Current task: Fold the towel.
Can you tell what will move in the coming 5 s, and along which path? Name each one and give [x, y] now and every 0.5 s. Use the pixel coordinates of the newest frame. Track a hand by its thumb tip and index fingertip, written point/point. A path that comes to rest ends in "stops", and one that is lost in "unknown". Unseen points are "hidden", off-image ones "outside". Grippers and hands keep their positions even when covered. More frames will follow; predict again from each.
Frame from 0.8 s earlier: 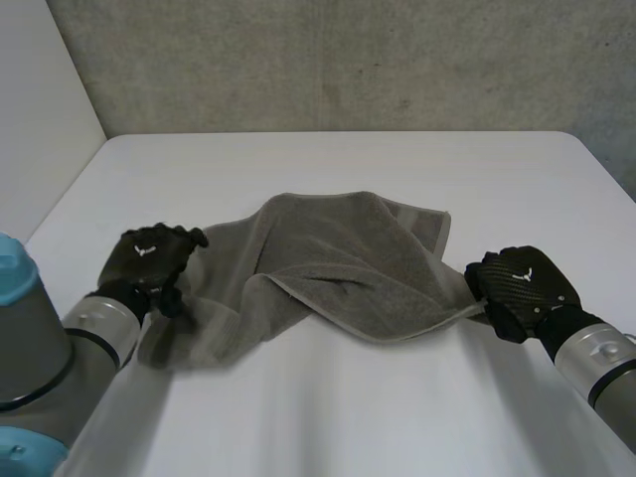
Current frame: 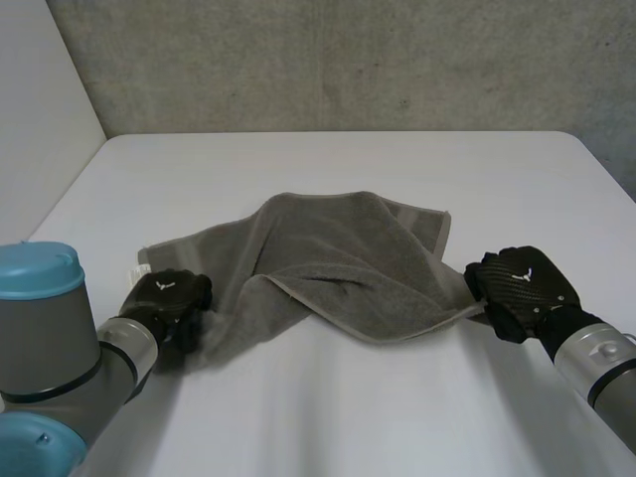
grey towel: [313, 273] [353, 204] [331, 121] [316, 89] [332, 238] [348, 273] [348, 260] [348, 247] [348, 239] [351, 252] [355, 265]
left hand: [193, 340]/[207, 306] [87, 111]/[103, 76] outside outside [171, 262]/[175, 236] [116, 266]/[125, 236] [131, 266]/[137, 236] [145, 265]/[150, 236] [159, 263]/[162, 230] [167, 256]/[172, 197] [175, 249]/[183, 164]
right hand: [491, 316]/[477, 296] [634, 89]/[621, 60] outside outside [499, 266]/[482, 245] [590, 271]/[562, 240] [576, 258]/[550, 229] [561, 246]/[538, 218] [548, 236]/[526, 206] [539, 238]/[514, 188] [529, 240]/[501, 169]

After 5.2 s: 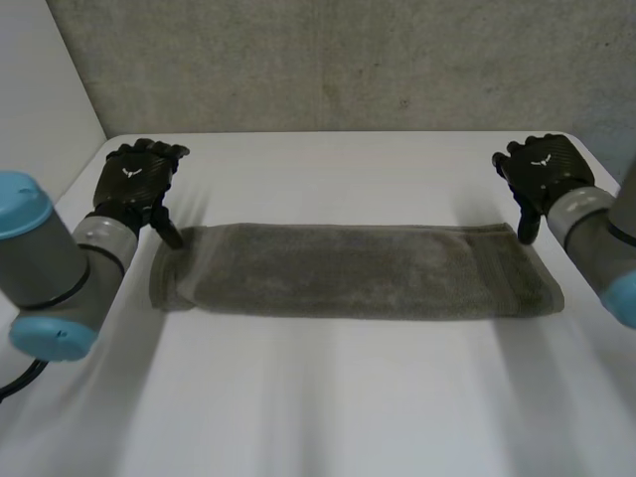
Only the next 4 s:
grey towel: [356, 270] [356, 270] [353, 268] [452, 279] [366, 278] [366, 278] [371, 280] [388, 293] [354, 296]
left hand: [179, 246]/[187, 151] [183, 290]/[191, 197] [179, 294]/[188, 200] [182, 301]/[190, 207] [182, 303]/[191, 208] [201, 313]/[214, 215] [213, 320]/[229, 221] [227, 267]/[239, 155] [248, 218]/[257, 95]
right hand: [526, 241]/[496, 162] [544, 327]/[516, 252] [545, 293]/[529, 262] outside [299, 257]/[284, 236] [403, 292]/[387, 266] [474, 316]/[458, 289] [434, 318]/[410, 288] [297, 329]/[262, 294]

